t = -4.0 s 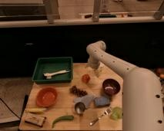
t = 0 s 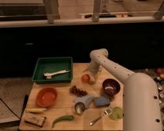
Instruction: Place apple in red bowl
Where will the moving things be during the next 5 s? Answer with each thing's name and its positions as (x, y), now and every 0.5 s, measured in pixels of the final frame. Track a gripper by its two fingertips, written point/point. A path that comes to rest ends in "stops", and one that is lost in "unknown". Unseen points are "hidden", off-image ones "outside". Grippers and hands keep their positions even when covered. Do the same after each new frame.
red apple: (86, 78) (86, 78) (86, 78) (86, 78) (86, 78) (86, 78) (85, 78) (84, 78) (83, 78) (82, 78) (81, 78)
robot's right gripper: (96, 82)/(84, 74) (96, 82)/(84, 74) (96, 82)/(84, 74) (96, 83)/(84, 74) (95, 82)/(83, 74) (94, 83)/(82, 76) (91, 82)/(83, 78) (87, 79)/(86, 79) (87, 79)/(86, 78) (87, 77)/(87, 76) (85, 77)/(84, 76)

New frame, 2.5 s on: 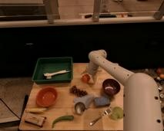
red apple: (86, 78) (85, 78) (84, 78) (83, 78) (82, 78) (81, 78) (79, 78) (78, 78) (76, 79) (73, 80) (70, 81)
robot's right gripper: (94, 83)/(82, 76) (91, 82)/(83, 78) (87, 79)/(86, 79) (87, 79)/(86, 78) (87, 77)/(87, 76) (85, 77)/(84, 76) (83, 78)/(82, 77) (79, 80)/(78, 79) (75, 82)/(74, 82) (70, 84)/(69, 84) (66, 87)/(65, 87)

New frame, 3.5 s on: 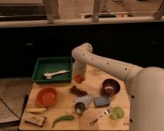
red apple: (78, 78) (76, 79) (73, 80) (70, 81) (68, 82) (65, 82) (63, 83) (60, 84) (57, 85) (55, 86) (52, 86)
robot's right gripper: (79, 80)/(78, 79) (75, 82)/(74, 82) (70, 84)/(69, 84) (66, 87)/(65, 87) (63, 88)/(62, 89) (59, 89)/(58, 89) (55, 89)/(54, 90) (52, 89)/(51, 89) (51, 89)/(50, 89) stops

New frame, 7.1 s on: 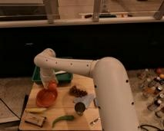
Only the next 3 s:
red apple: (53, 86) (50, 89) (47, 92) (46, 93) (45, 94) (47, 96) (49, 97)
robot's right gripper: (50, 88)/(49, 89) (48, 91)/(47, 91) (45, 94)/(44, 95) (47, 95)/(40, 98) (52, 93)/(34, 100) stops

